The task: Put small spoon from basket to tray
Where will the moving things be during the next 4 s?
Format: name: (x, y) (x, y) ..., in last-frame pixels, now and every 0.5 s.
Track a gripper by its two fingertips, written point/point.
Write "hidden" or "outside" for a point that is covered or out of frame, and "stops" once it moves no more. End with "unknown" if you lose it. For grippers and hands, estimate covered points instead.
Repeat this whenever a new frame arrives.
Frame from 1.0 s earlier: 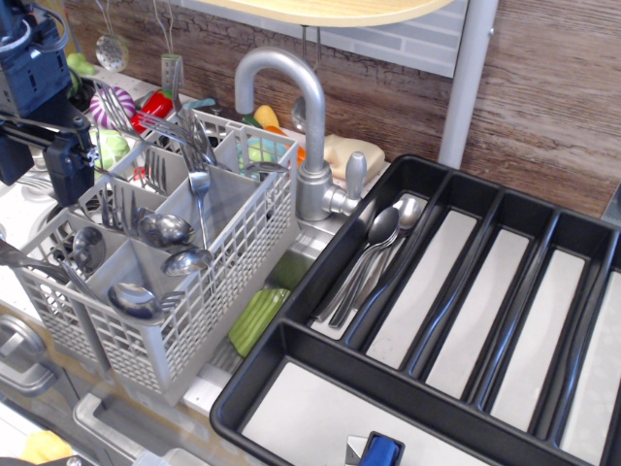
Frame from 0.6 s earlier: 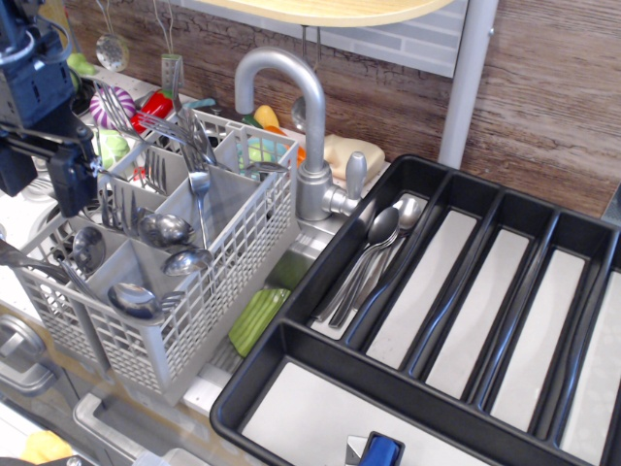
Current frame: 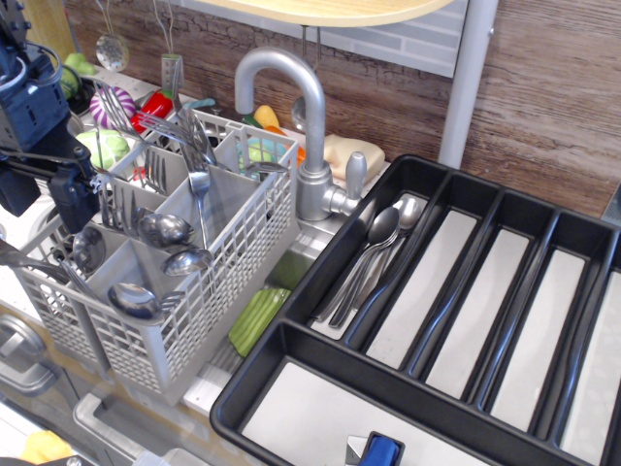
small metal spoon: (94, 289) (94, 289) (94, 289) (92, 285) (84, 241) (131, 166) (235, 149) (305, 198) (345, 240)
black robot gripper: (17, 215)/(76, 232) (22, 234)/(79, 249) (52, 250)/(106, 258) (75, 255)/(94, 259) (76, 186)/(93, 189) (140, 92)/(159, 90) (247, 52)/(268, 48) (319, 125)/(337, 118) (353, 188)/(369, 181)

